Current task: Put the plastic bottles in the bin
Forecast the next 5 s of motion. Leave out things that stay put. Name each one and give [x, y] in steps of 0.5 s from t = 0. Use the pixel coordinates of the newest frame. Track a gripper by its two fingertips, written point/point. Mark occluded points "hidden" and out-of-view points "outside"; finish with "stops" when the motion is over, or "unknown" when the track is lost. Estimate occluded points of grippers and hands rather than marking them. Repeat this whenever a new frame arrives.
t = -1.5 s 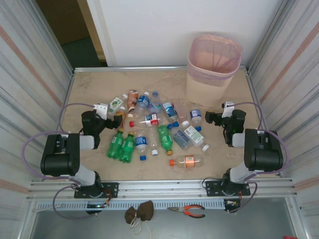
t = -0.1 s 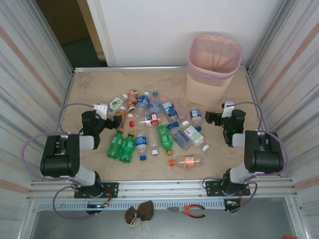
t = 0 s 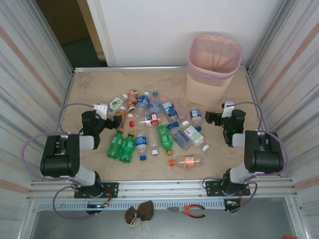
clear bottle with orange cap: [187, 161] [187, 161] [187, 161] [187, 161] [187, 161] [187, 161] [187, 161] [187, 161] [187, 161] [185, 145] [193, 97]
robot's left gripper: [105, 110]/[120, 114] [100, 110]/[116, 112] [98, 106]/[114, 106] [101, 104]/[117, 106] [91, 105]/[107, 106] stops
robot's right gripper: [208, 111]/[223, 110] [208, 109]/[224, 109] [195, 116]/[211, 113] [182, 137]/[193, 125] [188, 166]/[188, 148] [191, 171]/[189, 153] [188, 169]/[187, 153] [188, 168]/[186, 155] [188, 166]/[187, 157] [183, 154]/[184, 144] [189, 99]/[195, 94]

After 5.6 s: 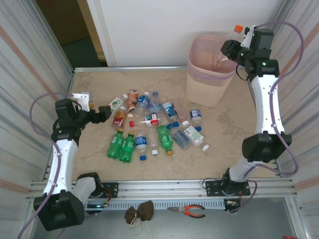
clear bottle with orange cap: [229, 48] [223, 54] [216, 60] hidden hidden hidden [217, 71] hidden hidden hidden hidden
pink lined bin: [212, 69] [212, 69] [212, 69] [216, 71] [223, 74] [229, 76] stops
robot's right gripper: [224, 46]/[230, 50] [218, 49]/[224, 52] [210, 62]/[216, 65] [219, 75]/[225, 76] [235, 80]/[242, 80] [222, 75]/[229, 75] [211, 82]/[220, 83] [212, 76]/[223, 77] [216, 62]/[229, 63] [208, 71]/[222, 71] [199, 99]/[212, 98]

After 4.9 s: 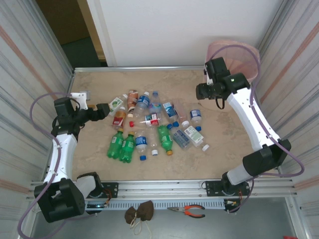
water bottle with blue cap: [196, 117] [196, 117] [196, 117] [195, 117] [195, 117] [195, 117] [196, 109] [203, 87] [225, 56] [234, 50] [228, 66]
robot's right gripper: [201, 93]/[214, 92] [193, 108]/[205, 106] [190, 111]/[201, 109] [190, 113]/[200, 111] [189, 114]/[199, 113] [190, 115]/[199, 114] [189, 109]/[199, 107] [193, 85]/[204, 84] [220, 52]/[232, 54] [234, 44]/[243, 46] [223, 65]/[231, 67]

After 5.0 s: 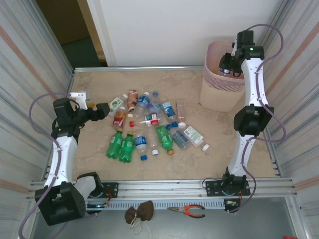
tea bottle with red and gold label: [119, 118] [119, 118] [119, 118] [119, 118] [119, 118] [119, 118] [120, 119] [119, 115] [129, 103] [141, 88] [160, 100]
robot's left gripper: [95, 104]/[109, 105] [95, 106]/[109, 106] [99, 109]/[112, 108] [108, 116]/[119, 116] [112, 122]/[124, 124] [112, 121]/[125, 123] [115, 122]/[126, 124] [115, 120]/[124, 121] [119, 100]/[127, 102] [144, 91]/[148, 98] [164, 100]/[163, 113]
robot's right gripper: [223, 66]/[230, 68] [215, 82]/[222, 84] [211, 86]/[222, 89] [214, 77]/[226, 80] [220, 63]/[234, 66] [217, 61]/[232, 64] [213, 64]/[228, 66] [211, 67]/[227, 69] [205, 73]/[219, 74] [187, 81]/[195, 71] [175, 106]/[177, 85]

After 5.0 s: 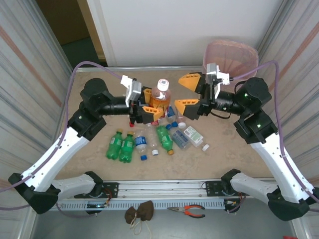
tea bottle with red and gold label: [160, 100] [164, 106] [164, 107] [167, 101] [187, 74] [226, 48] [238, 54] hidden hidden hidden hidden
robot's left gripper: [162, 99]/[162, 112] [167, 104]/[166, 119] [168, 105]/[166, 120] [164, 103]/[164, 124] [150, 103]/[157, 120] [139, 109]/[150, 120] [134, 121]/[146, 127] [133, 123]/[145, 129] [125, 126]/[140, 131] [112, 137]/[128, 139] [104, 145]/[121, 144]
robot's right gripper: [177, 101]/[180, 81] [163, 116]/[163, 96] [162, 114]/[162, 99] [163, 111]/[164, 97] [182, 71]/[190, 62] [221, 43]/[232, 41] [233, 51]/[243, 52] [228, 73]/[237, 74] [222, 87]/[231, 88] [220, 87]/[232, 88] [222, 79]/[236, 80]

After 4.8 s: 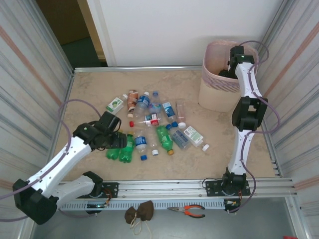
green bottle with yellow cap: [115, 145] [115, 145] [114, 145] [112, 144] [111, 143] [111, 142] [111, 141] [113, 127] [116, 112] [120, 105] [131, 105]
green bottle with yellow cap: [127, 148] [127, 148] [127, 148] [127, 148] [128, 148] [128, 148] [128, 148] [125, 149] [120, 149] [110, 150] [103, 151]
robot's left gripper: [106, 143]/[123, 142] [103, 147]/[120, 144] [104, 149]/[119, 146] [105, 152]/[118, 148] [106, 152]/[117, 148] [107, 154]/[119, 149] [108, 153]/[118, 149] [108, 143]/[117, 140] [116, 124]/[125, 126] [124, 111]/[130, 119] [137, 109]/[140, 121]
robot's right gripper: [221, 83]/[234, 84] [224, 69]/[239, 71] [224, 60]/[241, 61] [222, 59]/[240, 60] [219, 61]/[236, 61] [218, 61]/[235, 61] [216, 61]/[233, 60] [211, 63]/[229, 62] [194, 75]/[209, 72] [173, 83]/[182, 73] [150, 101]/[154, 84]

